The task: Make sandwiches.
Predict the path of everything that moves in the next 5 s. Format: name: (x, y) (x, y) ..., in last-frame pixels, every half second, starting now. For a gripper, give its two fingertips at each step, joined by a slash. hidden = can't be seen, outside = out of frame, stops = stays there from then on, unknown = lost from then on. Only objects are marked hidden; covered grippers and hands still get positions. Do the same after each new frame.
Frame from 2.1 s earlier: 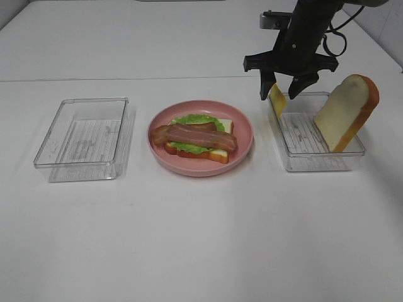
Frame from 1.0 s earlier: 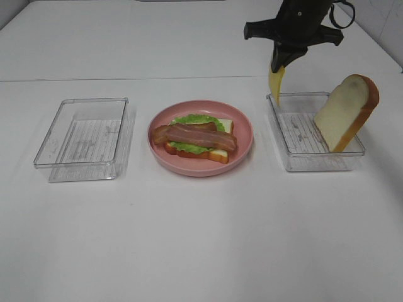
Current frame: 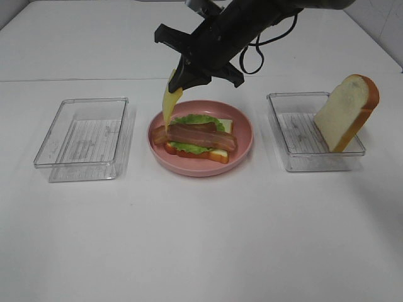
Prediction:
yellow cheese slice: (171, 99) (176, 120) (192, 128) (197, 131) stops
white bread slice: (346, 113) (346, 113) (346, 113) (346, 113) (346, 113) (346, 113) (346, 113) (343, 113) (340, 99) (278, 76) (225, 92)
black robot gripper: (171, 91)/(175, 89) (179, 114)/(184, 112) (202, 122)/(210, 120) (192, 124)/(225, 130) (244, 106)/(283, 112) (300, 87)/(343, 92) (348, 73)/(393, 76) (349, 88)/(374, 87) (347, 81)/(361, 79) (291, 59)/(305, 59) (238, 75)/(251, 79)

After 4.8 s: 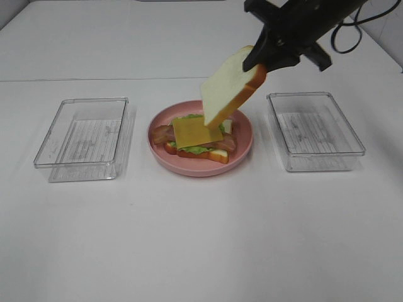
white bread slice: (232, 87) (215, 99) (197, 111) (192, 118) (195, 122) stops
black robot gripper: (245, 70)/(258, 73) (228, 83)/(241, 88) (212, 97)/(225, 104) (214, 106)/(235, 115) (229, 111)/(264, 122) (278, 93)/(324, 98) (347, 79)/(402, 77) outside outside outside outside

